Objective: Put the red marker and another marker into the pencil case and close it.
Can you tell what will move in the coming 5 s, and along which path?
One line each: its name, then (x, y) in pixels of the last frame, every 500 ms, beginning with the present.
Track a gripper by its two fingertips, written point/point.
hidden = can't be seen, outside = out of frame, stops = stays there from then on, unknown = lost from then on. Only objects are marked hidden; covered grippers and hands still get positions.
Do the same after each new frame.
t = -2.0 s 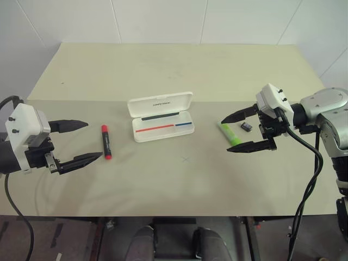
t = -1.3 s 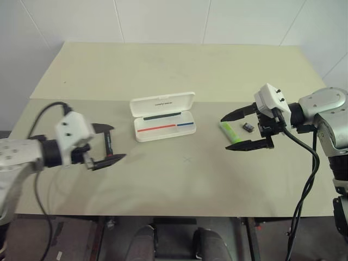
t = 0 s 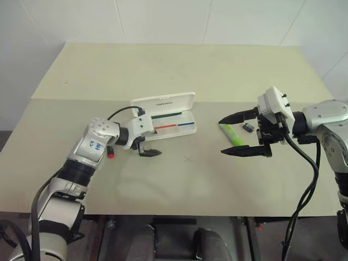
white pencil case: (164, 117) (164, 117) (164, 117) (183, 144) (194, 154) (193, 154) (192, 152) (188, 152) stops
left gripper: (157, 133)/(162, 153) (160, 133)/(164, 147) (159, 136)/(161, 141) (169, 163)/(170, 167) (179, 172)/(181, 176) (182, 169)/(183, 181) (187, 158)/(191, 187) (173, 156)/(176, 189) (69, 113)/(90, 130) (86, 123)/(105, 130) (107, 139)/(118, 141)
right gripper: (218, 123)/(221, 152) (219, 121)/(220, 150) (219, 119)/(220, 148) (220, 119)/(221, 147) (221, 120)/(221, 148) (221, 119)/(221, 148) (222, 118)/(222, 147) (220, 116)/(221, 144) (217, 106)/(224, 138) (215, 106)/(221, 139) (212, 109)/(217, 141)

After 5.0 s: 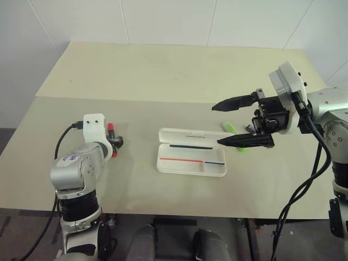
red and black marker: (109, 141) (108, 134) (120, 147) (172, 158) (191, 153) stops
green highlighter: (232, 135) (232, 135) (232, 135) (232, 135) (232, 135) (232, 135) (232, 135) (232, 135) (232, 135) (228, 135) (225, 126)
left gripper: (107, 139)/(118, 141) (108, 132)/(114, 135) (123, 145)/(125, 150) (175, 155)/(176, 161) (194, 151)/(194, 157) (198, 150)/(199, 159) (202, 147)/(205, 167) (195, 145)/(200, 170) (177, 113)/(185, 139) (175, 109)/(182, 136) (171, 106)/(178, 133)
right gripper: (212, 109)/(217, 141) (211, 106)/(216, 139) (213, 107)/(217, 139) (221, 119)/(227, 151) (225, 129)/(231, 160) (224, 128)/(229, 160) (224, 128)/(228, 159) (245, 133)/(238, 152) (241, 128)/(233, 145) (238, 133)/(231, 145) (234, 128)/(229, 136)

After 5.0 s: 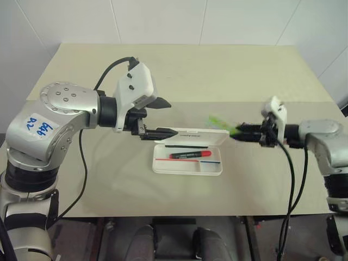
green highlighter: (225, 126) (206, 114) (180, 158) (174, 167) stops
small dark eraser: (247, 127) (247, 127) hidden (242, 125) (242, 125) (242, 125) (242, 125) (242, 125) (241, 125) (241, 144) (218, 159)
left gripper: (171, 106)/(178, 133) (154, 119)/(159, 145) (144, 139)/(147, 164) (144, 143)/(147, 169) (144, 144)/(148, 170) (149, 138)/(153, 164) (154, 132)/(158, 158) (161, 114)/(168, 140) (169, 106)/(176, 129) (166, 107)/(171, 133) (167, 127)/(168, 156)
right gripper: (234, 128)/(229, 136) (220, 114)/(218, 127) (191, 152)/(192, 165) (182, 160)/(184, 172) (185, 157)/(185, 169) (205, 143)/(201, 155) (226, 128)/(218, 141) (240, 119)/(229, 130) (239, 121)/(234, 127) (238, 141)/(235, 146) (215, 156)/(213, 161)

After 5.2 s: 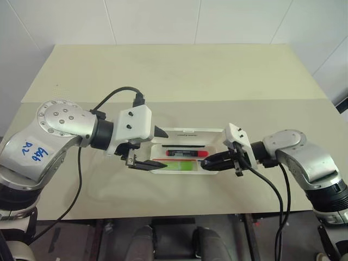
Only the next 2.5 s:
left gripper: (169, 136)/(167, 166) (163, 121)/(164, 150) (154, 101)/(159, 130) (150, 90)/(157, 116) (155, 116)/(158, 134) (159, 142)/(159, 153)
right gripper: (203, 160)/(202, 167) (210, 150)/(211, 164) (220, 136)/(224, 161) (226, 118)/(231, 148) (225, 115)/(228, 145) (224, 113)/(225, 142)

